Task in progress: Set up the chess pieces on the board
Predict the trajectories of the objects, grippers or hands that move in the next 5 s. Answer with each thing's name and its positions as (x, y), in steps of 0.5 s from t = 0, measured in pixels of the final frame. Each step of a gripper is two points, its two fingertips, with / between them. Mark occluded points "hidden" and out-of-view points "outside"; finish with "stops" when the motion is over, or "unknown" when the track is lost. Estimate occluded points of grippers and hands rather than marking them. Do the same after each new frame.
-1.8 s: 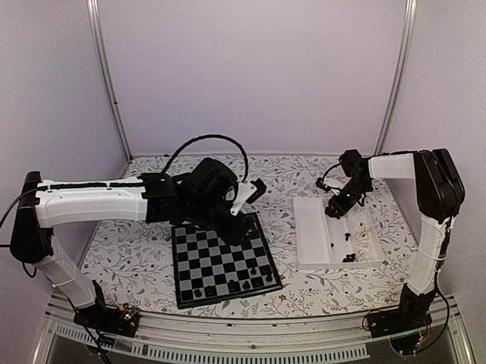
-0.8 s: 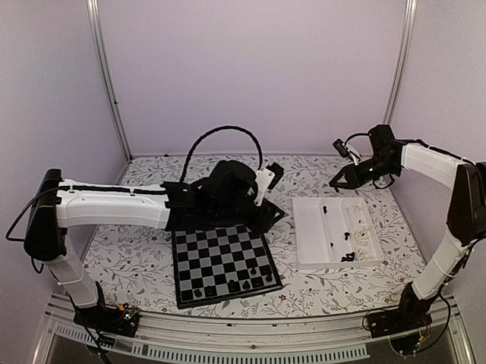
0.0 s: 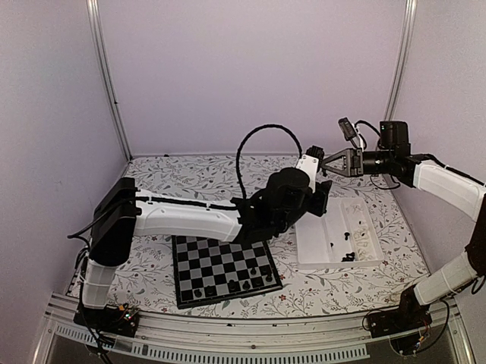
tall black chess piece: (323, 171) (322, 174) (320, 176) (307, 195) (296, 234) (292, 232) (289, 230) (286, 226) (287, 223) (287, 222) (265, 219)
robot's left gripper: (314, 177)/(330, 183) (314, 175)/(328, 179) (317, 176)/(321, 177) (306, 203)/(308, 206) (291, 241)/(292, 244) (291, 243)/(293, 245) (277, 237)/(284, 247) (269, 204)/(278, 219) (278, 212)/(285, 224) (285, 218)/(287, 221) (263, 214)/(265, 217)
robot's right gripper: (320, 165)/(320, 165) (319, 169)/(319, 169) (318, 170)/(319, 171) (327, 179)/(327, 164) (308, 235)/(301, 215) (300, 247)/(295, 234) (294, 240)/(292, 233) (291, 233)/(290, 227) (288, 230)/(287, 225) (288, 230)/(287, 225) (313, 223)/(314, 201)

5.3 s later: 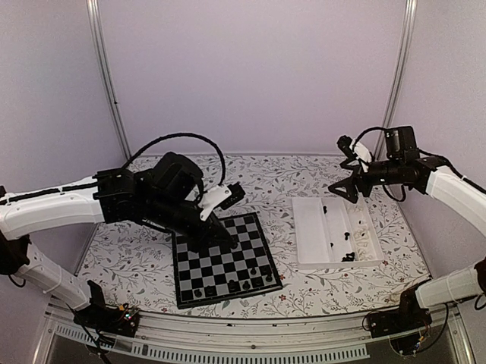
tall black chess piece: (232, 244) hidden (220, 286) stops
robot's left gripper: (230, 238)/(232, 241) (219, 271)/(220, 273) (220, 281)/(221, 284) (221, 283)/(224, 287) (220, 280)/(225, 289) (229, 249)/(238, 262) (269, 204)/(280, 215) (270, 201)/(280, 211) (273, 204)/(283, 213) (281, 204)/(291, 213) (280, 211)/(289, 220)
robot's right gripper: (329, 189)/(341, 167) (329, 200)/(340, 184) (330, 199)/(340, 183) (329, 201)/(339, 184) (329, 201)/(339, 184) (334, 205)/(340, 192) (342, 234)/(342, 222) (336, 247)/(333, 237) (332, 249)/(331, 246) (335, 251)/(333, 244) (338, 250)/(337, 243)

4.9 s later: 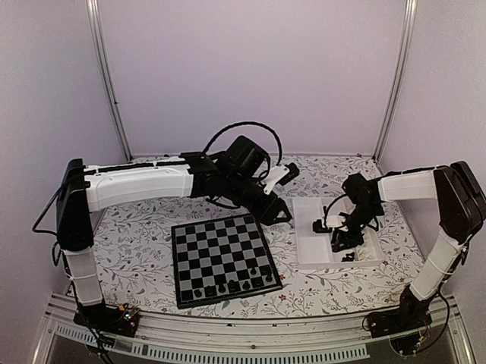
black pawn: (333, 246) (334, 246) (332, 228) (326, 210) (322, 206) (321, 208) (297, 206) (270, 202) hidden hidden hidden
robot's left gripper: (280, 209)/(289, 218) (279, 214)/(288, 223) (286, 205)/(296, 212) (307, 201)/(315, 204) (316, 206)/(320, 206) (318, 207)/(319, 207) (307, 200)/(308, 200) (262, 212)/(264, 213) (241, 253)/(242, 254) (242, 265)/(243, 266) (242, 271)/(243, 272)
robot's right gripper: (336, 250)/(335, 243) (339, 249)/(338, 243) (340, 237)/(340, 234) (328, 210)/(328, 206) (321, 213)/(321, 210) (321, 214)/(321, 210) (329, 211)/(329, 197) (334, 215)/(341, 201) (333, 211)/(341, 196) (333, 212)/(341, 197) (332, 215)/(340, 200)

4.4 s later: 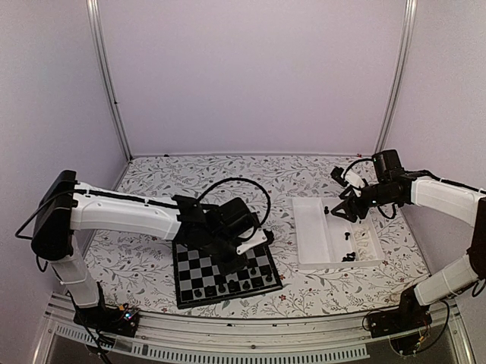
robot's left gripper: (242, 263)/(242, 265) (242, 270)/(243, 272) (242, 270)/(244, 275) (240, 253)/(245, 264) (239, 227)/(247, 239) (237, 230)/(245, 242) (240, 232)/(248, 244) (241, 234)/(249, 245) (242, 235)/(249, 247) (244, 238)/(251, 249) (245, 240)/(252, 251)
robot's right gripper: (333, 212)/(341, 197) (332, 215)/(340, 200) (332, 216)/(339, 201) (334, 213)/(339, 199) (330, 209)/(333, 201) (326, 213)/(330, 206) (325, 212)/(330, 207) (326, 211)/(332, 207) (332, 224)/(335, 219) (337, 245)/(336, 236) (334, 245)/(337, 235)

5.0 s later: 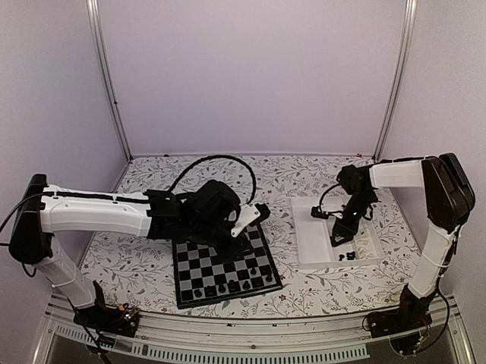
black rook: hidden hidden hidden hidden hidden hidden (323, 218) (307, 220) (296, 218) (283, 215) (270, 212)
robot's left gripper: (245, 240)/(252, 251) (246, 241)/(253, 252) (246, 241)/(253, 252) (246, 243)/(253, 254) (247, 245)/(254, 256) (252, 240)/(260, 251) (278, 212)/(289, 216) (297, 214)/(306, 214) (301, 215)/(306, 214) (304, 215)/(306, 214) (276, 206)/(278, 207)
robot's right gripper: (334, 245)/(336, 236) (336, 242)/(341, 234) (336, 241)/(341, 234) (329, 236)/(335, 231) (339, 229)/(343, 225) (342, 226)/(345, 222) (321, 216)/(321, 208) (307, 223)/(307, 214) (306, 223)/(305, 213) (305, 224)/(304, 214) (316, 220)/(319, 188)

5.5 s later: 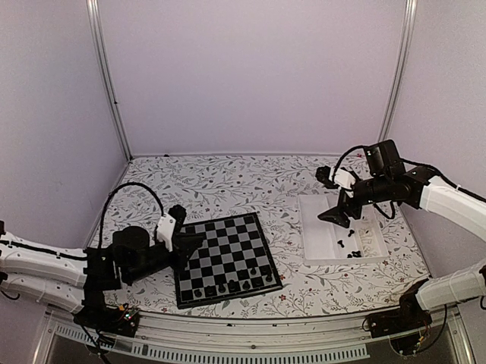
black rook: (202, 238) (185, 258) (188, 269) (192, 257) (187, 266) (185, 266) (185, 270) (185, 281) (185, 292) stops
robot's left gripper: (199, 237)/(202, 239) (182, 257)/(185, 258) (183, 262)/(192, 266) (181, 250)/(195, 255) (177, 261)/(191, 265) (176, 260)/(187, 264) (180, 263)/(186, 265) (180, 267)/(182, 268) (184, 290)/(186, 291) (183, 293)/(185, 294) (186, 291)/(190, 293)
robot's right gripper: (319, 217)/(326, 187) (315, 220)/(322, 192) (314, 221)/(321, 194) (313, 222)/(319, 195) (314, 231)/(320, 205) (315, 236)/(320, 209) stops

